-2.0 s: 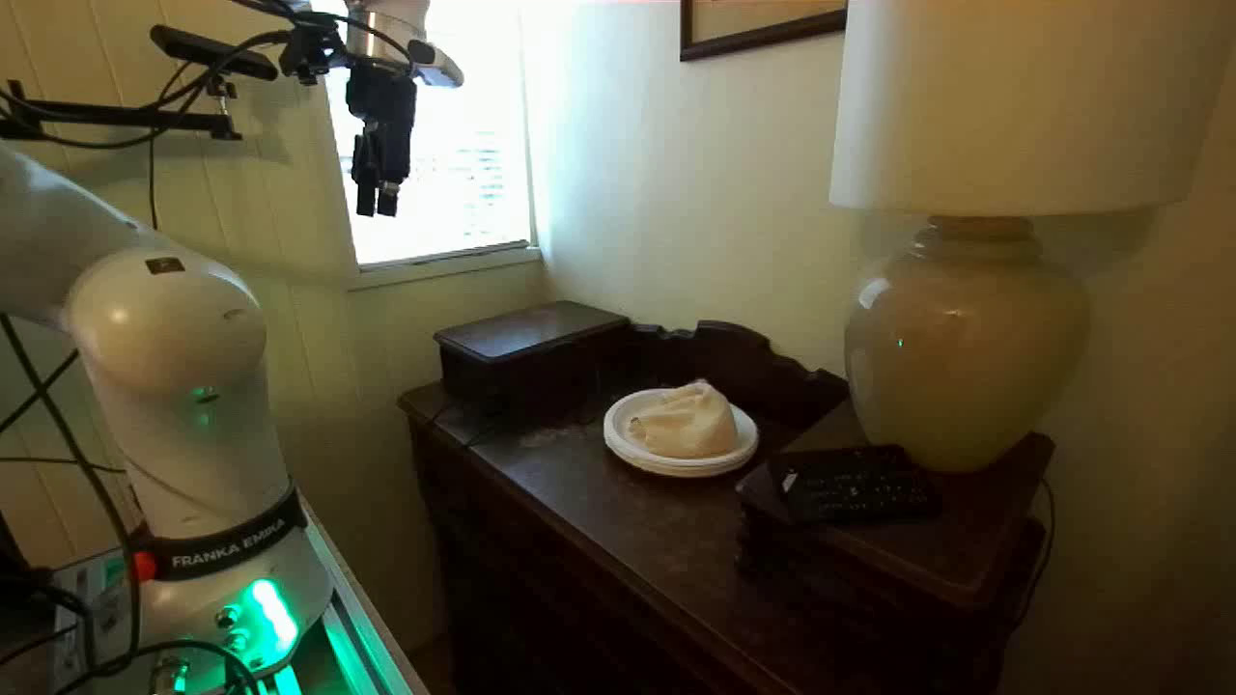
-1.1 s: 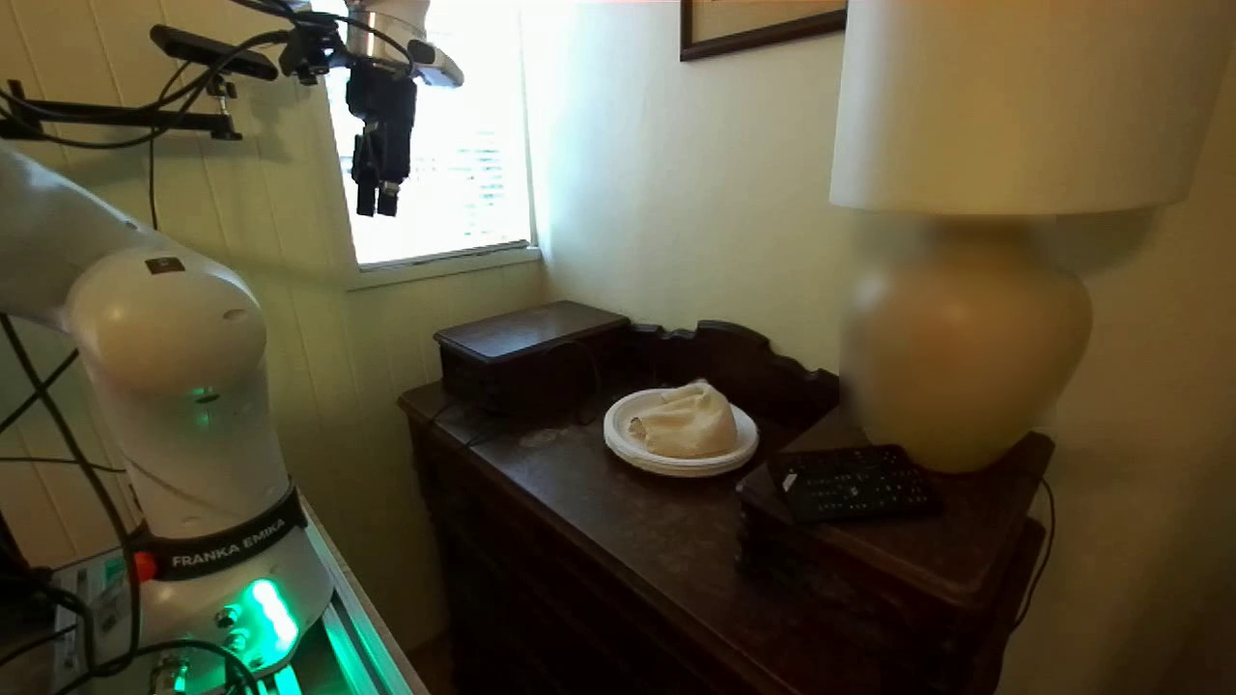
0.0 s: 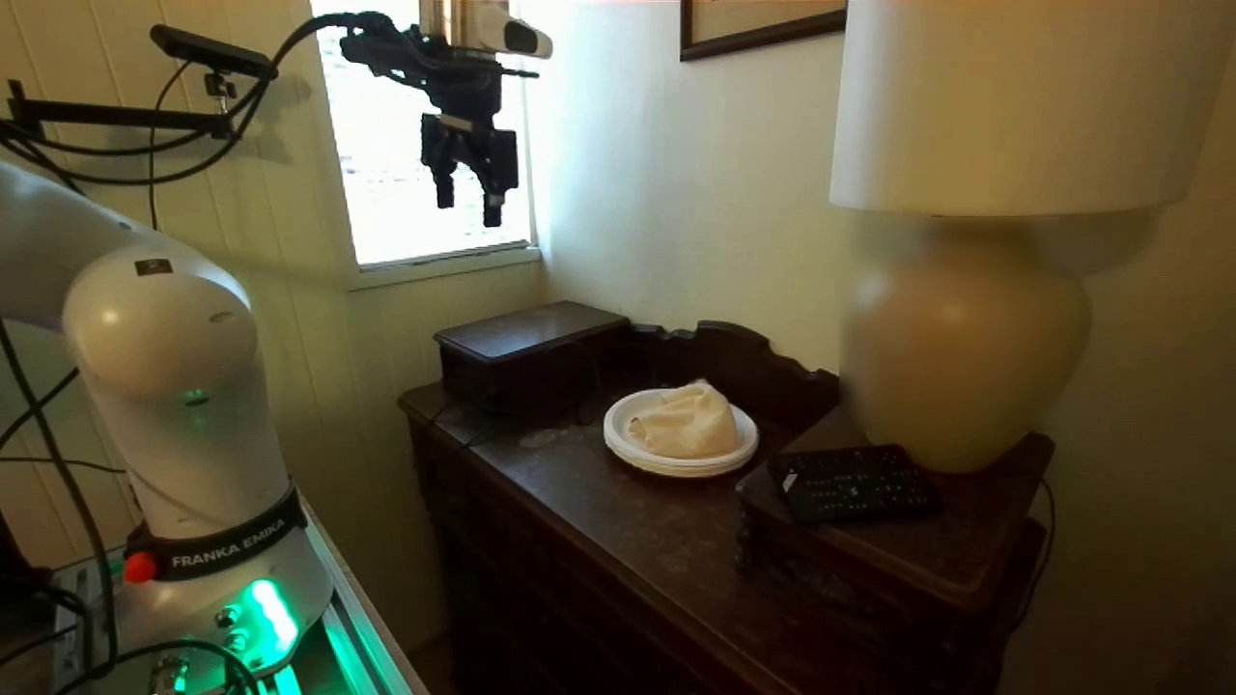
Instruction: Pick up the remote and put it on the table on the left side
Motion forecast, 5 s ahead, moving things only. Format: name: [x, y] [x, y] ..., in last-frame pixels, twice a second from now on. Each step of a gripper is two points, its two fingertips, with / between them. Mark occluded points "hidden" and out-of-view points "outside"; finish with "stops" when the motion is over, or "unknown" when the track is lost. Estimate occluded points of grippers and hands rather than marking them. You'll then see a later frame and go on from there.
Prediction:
gripper: [492, 226]/[451, 210] [544, 254]/[501, 234] [551, 256]/[508, 234] [635, 303]/[594, 266] [727, 360]/[678, 316] [816, 411]/[758, 359] [825, 422]/[766, 371] [870, 458]/[813, 400] [908, 505]/[852, 439] [912, 515]/[868, 452] [922, 527]/[882, 465]

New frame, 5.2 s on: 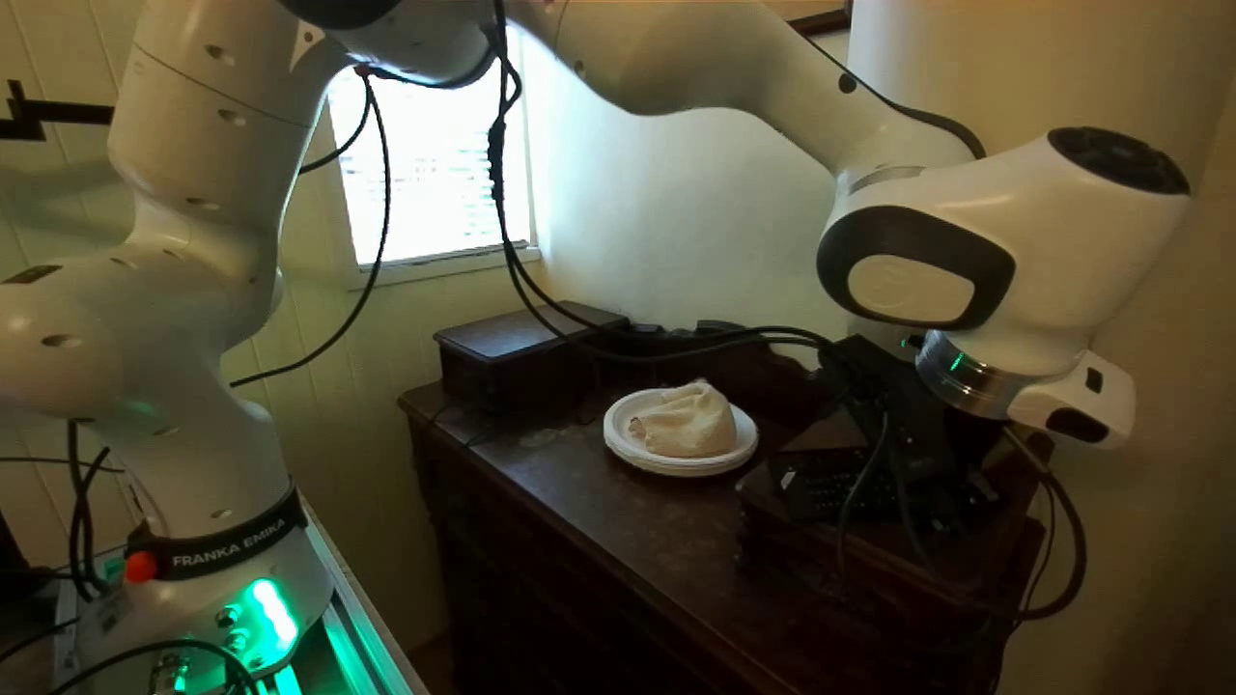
black remote control: [854, 485] [854, 485] [854, 485] [854, 485] [854, 485] [854, 485] [852, 485] [844, 486] [819, 489] [807, 478] [794, 468]
gripper: [922, 532]/[881, 468] [918, 532]/[880, 471] [915, 536]/[876, 470] [891, 533]/[858, 473] [873, 533]/[838, 468] [865, 527]/[835, 474] [861, 524]/[834, 477] [853, 521]/[824, 478] [840, 522]/[801, 490] [780, 486]/[740, 476] [802, 468]/[758, 469]

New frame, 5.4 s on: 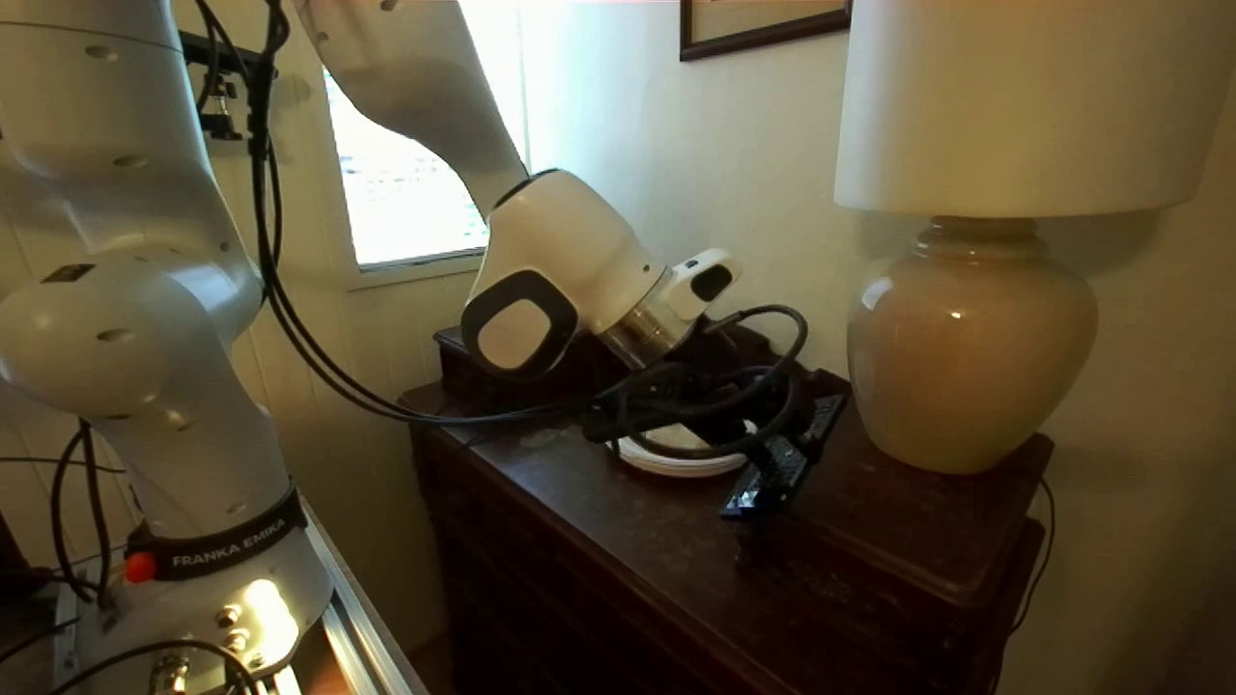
black remote control: [784, 459] [808, 402] [803, 405] [797, 426] [788, 440] [783, 445] [777, 451] [746, 440] [699, 446] [642, 509] [631, 536]
gripper: [813, 456]/[768, 462] [835, 373]/[797, 404] [815, 381]/[786, 418] [819, 393]/[791, 429] [803, 411]/[777, 446] [801, 412]/[775, 447] [788, 430]/[762, 465] [772, 414]/[745, 447] [716, 428]/[681, 446] [644, 524]/[608, 523] [646, 538]/[610, 531]

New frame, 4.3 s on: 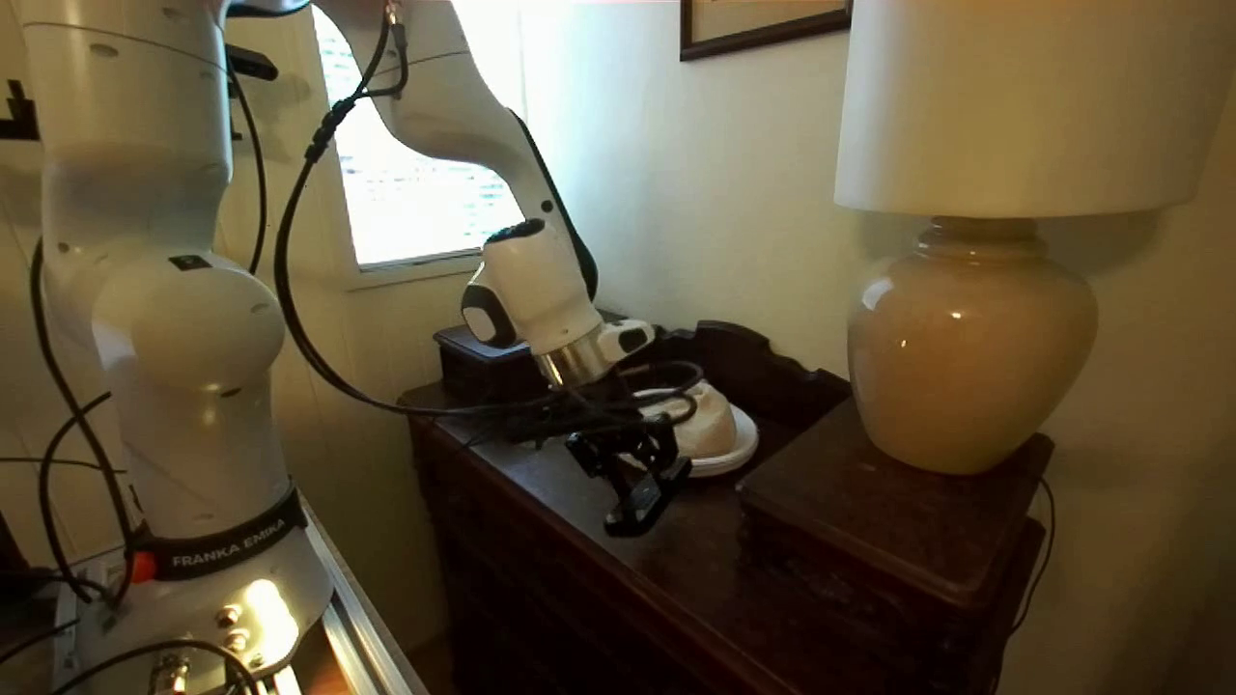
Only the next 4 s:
black remote control: [649, 496] [629, 534] [640, 533] [654, 528] [668, 520] [680, 508] stops
gripper: [666, 493]/[629, 496] [644, 538]/[608, 532] [647, 537]/[612, 530] [669, 534]/[635, 523] [681, 523]/[648, 507] [704, 511]/[665, 487] [676, 516]/[628, 500] [669, 488]/[620, 479] [660, 432]/[609, 423]

